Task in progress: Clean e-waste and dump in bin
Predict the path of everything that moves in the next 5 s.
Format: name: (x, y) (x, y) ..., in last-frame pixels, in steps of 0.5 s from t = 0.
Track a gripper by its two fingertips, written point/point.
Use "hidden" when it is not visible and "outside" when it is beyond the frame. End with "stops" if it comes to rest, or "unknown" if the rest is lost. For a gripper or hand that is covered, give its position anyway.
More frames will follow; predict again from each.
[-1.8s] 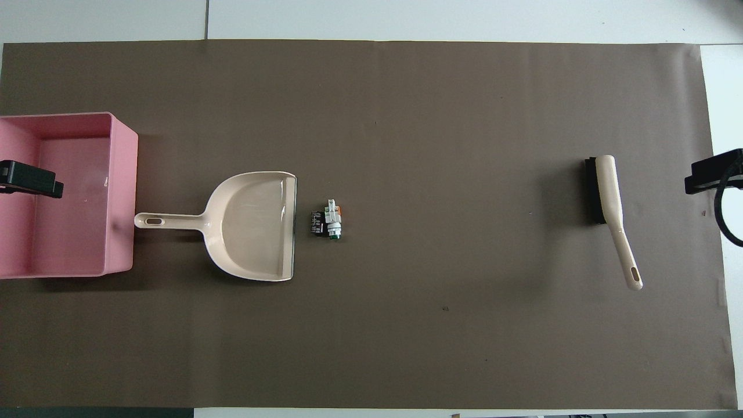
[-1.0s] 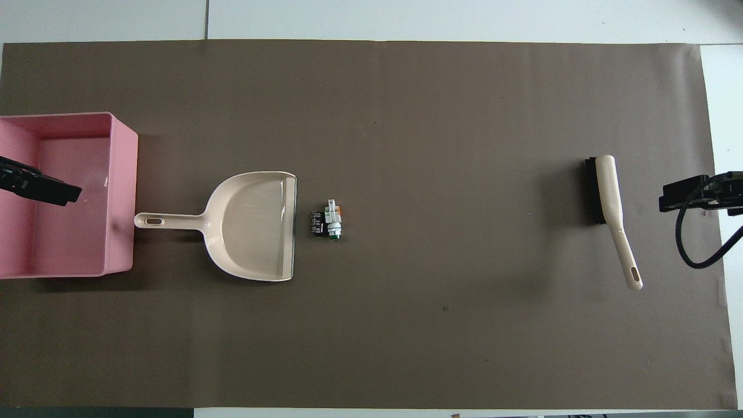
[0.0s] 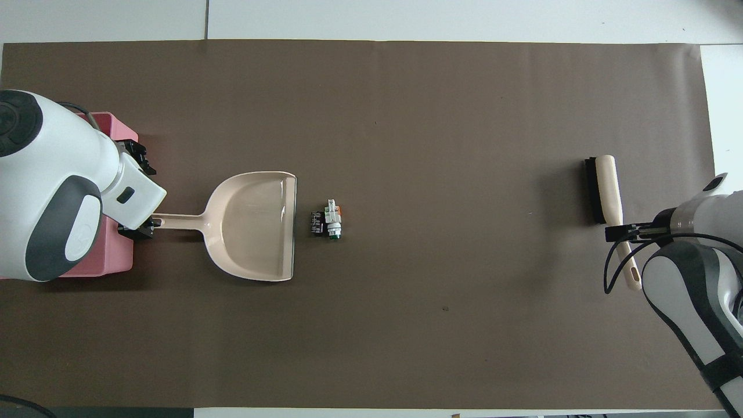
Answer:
beige dustpan: (230, 225) (230, 225) (230, 225) (230, 225) (231, 221) (219, 220) (211, 220) (219, 221) (231, 222) (236, 222) (240, 221)
beige hand brush: (612, 216) (612, 216) (612, 216) (613, 215) (598, 203) (547, 198) (464, 224) (404, 237) (357, 244) (307, 257) (276, 262)
black capacitor: (317, 222) (317, 222) (317, 222) (317, 222) (317, 222) (317, 222) (317, 222) (317, 222) (317, 222) (275, 222) (245, 217)
white push-button switch: (333, 219) (333, 219) (333, 219) (333, 219) (333, 219) (333, 219) (333, 219) (333, 219) (332, 219) (286, 228) (253, 233)
robot's left gripper: (149, 222)/(145, 175) (170, 229)/(168, 187) (178, 235)/(175, 194) (183, 240)/(179, 201) (194, 233)/(193, 211) (180, 231)/(179, 216) (158, 224)/(159, 208) (179, 225)/(180, 209) (192, 226)/(194, 210) (194, 226)/(196, 211) (202, 223)/(203, 208)
robot's right gripper: (655, 232)/(610, 234) (647, 244)/(604, 244) (643, 245)/(605, 247) (627, 246)/(614, 246) (622, 237)/(610, 237) (561, 230)/(548, 230) (466, 258)/(453, 258) (412, 278)/(400, 279) (368, 271)/(356, 272) (331, 288)/(320, 290) (282, 293)/(269, 295)

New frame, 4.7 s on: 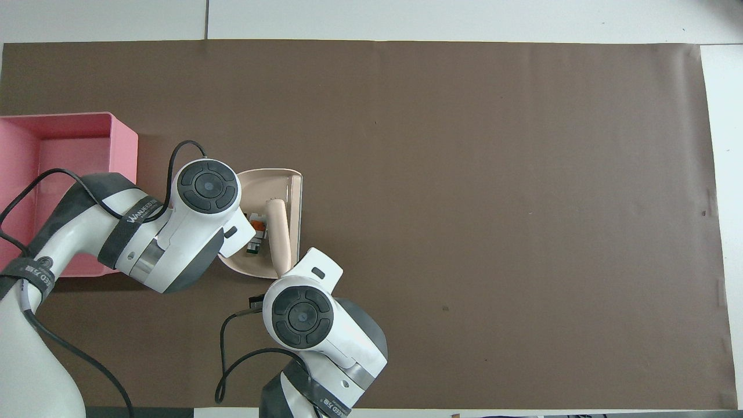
beige dustpan: (237, 222) (243, 221) (240, 218) (231, 215) (160, 197) (52, 173) (4, 171) (7, 177) (19, 187) (9, 181) (5, 186)
beige hand brush: (282, 262) (271, 262) (277, 261) (348, 229) (525, 175) (606, 191) (618, 205) (611, 211) stops
black capacitor: (246, 222) (245, 214) (240, 212) (227, 208) (159, 197) (62, 174) hidden hidden (80, 199) (96, 211) (96, 211)
white push-button switch: (255, 233) (252, 233) (250, 230) (245, 226) (178, 213) (76, 190) (4, 188) hidden (100, 210) hidden hidden
robot's left gripper: (196, 226)/(198, 211) (201, 222)/(203, 207) (201, 220)/(202, 205) (188, 216)/(189, 200) (111, 205)/(112, 188) outside outside outside outside outside outside
robot's right gripper: (297, 293)/(285, 295) (281, 292)/(268, 294) (284, 295)/(271, 297) (363, 267)/(348, 267) (537, 212)/(522, 212) (624, 223)/(611, 224) (634, 235)/(622, 235) (625, 240)/(612, 241) (623, 242)/(611, 242) (622, 241)/(610, 242) (639, 238)/(601, 241)

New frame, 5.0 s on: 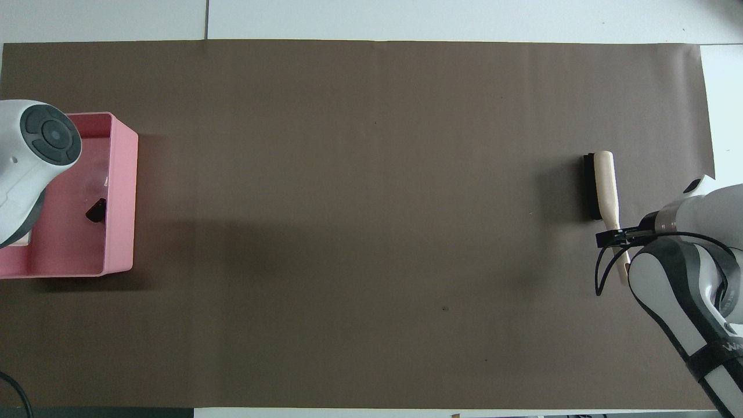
beige dustpan: (5, 186) hidden (52, 194) (154, 202) (213, 218) (230, 222) stops
robot's left gripper: outside outside outside (105, 200)/(108, 183) (170, 215)/(174, 199) (189, 221)/(192, 206) (189, 222)/(192, 207) (189, 223)/(191, 208) (188, 224)/(189, 206) (155, 232)/(142, 188) (145, 233)/(102, 211)
robot's right gripper: (639, 238)/(601, 241) (644, 206)/(594, 210) (675, 189)/(613, 191) (738, 184)/(668, 182) outside/(707, 184) outside/(693, 193) outside/(684, 199) outside/(684, 198) outside/(689, 186) stops

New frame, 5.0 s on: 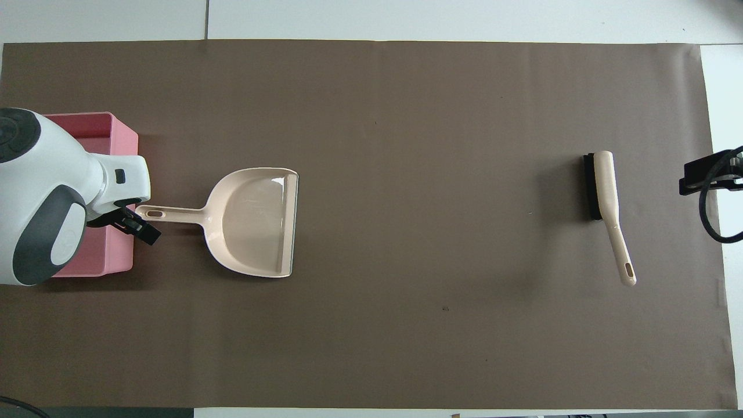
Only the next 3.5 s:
robot's left gripper: (145, 233)/(102, 211) (94, 196)/(41, 197) (39, 182)/outside (33, 190)/outside (42, 188)/outside (47, 189)/outside (50, 192)/outside (53, 193)/outside
robot's right gripper: outside/(687, 186) outside/(684, 187) outside/(683, 187) outside/(683, 187) outside/(683, 187) outside/(682, 186) outside/(676, 183) (741, 184)/(672, 182)

